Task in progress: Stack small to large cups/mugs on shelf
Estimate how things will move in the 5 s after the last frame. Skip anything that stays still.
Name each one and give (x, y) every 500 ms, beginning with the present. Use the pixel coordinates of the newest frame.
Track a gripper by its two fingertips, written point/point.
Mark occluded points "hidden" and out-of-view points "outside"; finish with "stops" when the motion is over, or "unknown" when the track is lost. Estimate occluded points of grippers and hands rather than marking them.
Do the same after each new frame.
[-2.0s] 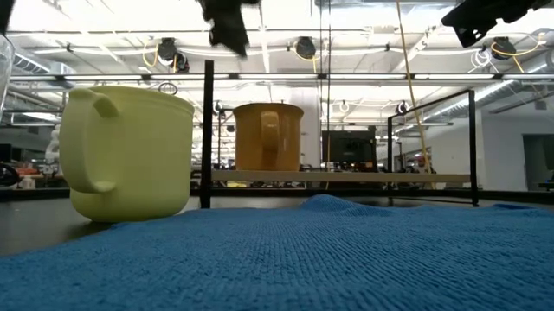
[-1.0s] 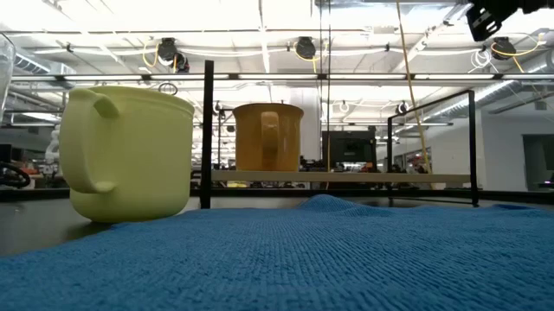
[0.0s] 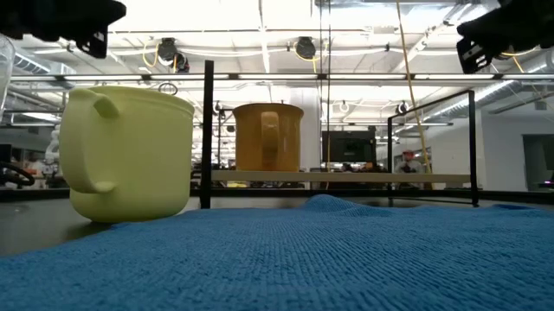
left gripper: (125, 10)/(121, 8) (113, 39)/(109, 37) (113, 38)/(109, 37) (112, 43)/(108, 41) (108, 43)/(105, 41) (106, 41)/(104, 40) (106, 41)/(104, 40) (106, 41)/(104, 40) (111, 24)/(107, 23) (123, 2)/(116, 3) (150, 13)/(142, 16)
right gripper: (457, 29)/(461, 31) (448, 46)/(452, 48) (448, 45)/(451, 48) (448, 46)/(451, 49) (449, 44)/(453, 47) (454, 30)/(457, 34) (457, 19)/(460, 23) (460, 9)/(464, 13) (461, 8)/(465, 13) (461, 14)/(465, 18) (461, 14)/(465, 18)

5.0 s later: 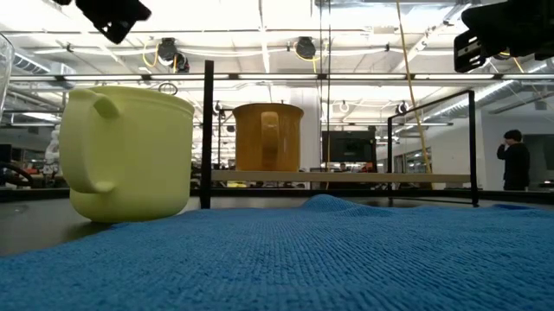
light green mug: (129, 154) (129, 154) (129, 154) (126, 154) (123, 154) (101, 145) (108, 133) (119, 73) (126, 48) (131, 35) (149, 19)
left gripper: (150, 13)/(142, 16) (156, 74)/(156, 57) (146, 107)/(163, 93) (144, 116)/(166, 104) (145, 121)/(167, 109) (150, 118)/(169, 105) (152, 106)/(165, 97) (150, 41)/(160, 36) (144, 18)/(150, 19) (137, 9)/(139, 16) (148, 0)/(144, 9)

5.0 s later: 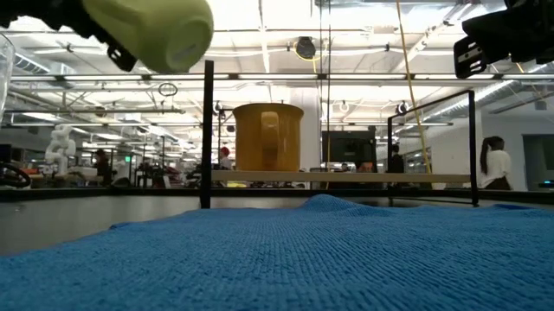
light green mug: (149, 19) (208, 3) (261, 7) (299, 20) (314, 39) (329, 57) (336, 69) (342, 82) (342, 98) (339, 114) (345, 125)
left gripper: (148, 0)/(144, 9) (208, 0)/(202, 0) (261, 2)/(254, 3) (300, 12)/(293, 17) (314, 33)/(308, 37) (328, 53)/(322, 56) (335, 65)/(329, 69) (340, 78)/(334, 82) (339, 93)/(334, 96) (335, 109)/(330, 111) (338, 119)/(333, 121)

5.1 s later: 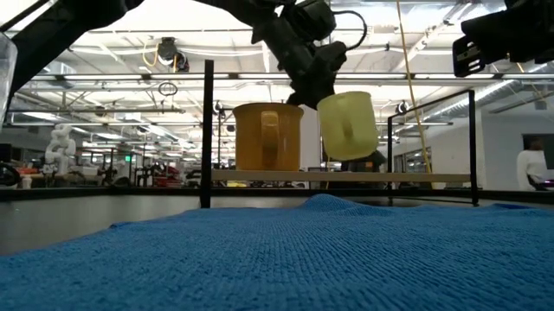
light green mug: (347, 126) (346, 130) (343, 135) (341, 139) stops
left gripper: (340, 120)/(335, 122) (339, 123)/(334, 125) (336, 128)/(331, 130) (335, 132)/(330, 133) (335, 133)/(330, 135) (336, 132)/(331, 134) (336, 133)/(331, 134) (339, 134)/(334, 135) (343, 133)/(337, 134) stops

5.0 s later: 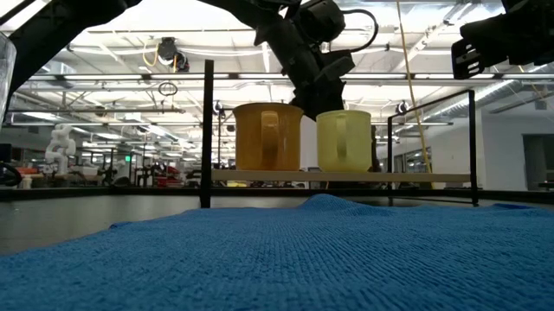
left gripper: (345, 131)/(337, 132) (348, 106)/(340, 112) (343, 88)/(333, 94) (324, 66)/(316, 73) (297, 18)/(291, 28) (257, 2)/(251, 4) (237, 6)/(232, 4) (217, 2)/(209, 1) (196, 17)/(188, 16) (175, 39)/(168, 36) (155, 60)/(148, 56)

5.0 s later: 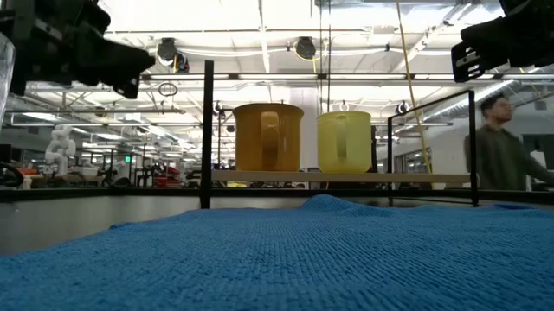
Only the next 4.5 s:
left gripper: (155, 60)/(148, 56) (146, 88)/(141, 87) (146, 90)/(140, 89) (106, 71)/(100, 73) (83, 57)/(76, 60) (78, 35)/(72, 39) (89, 14)/(81, 19) (99, 3)/(90, 6) outside outside

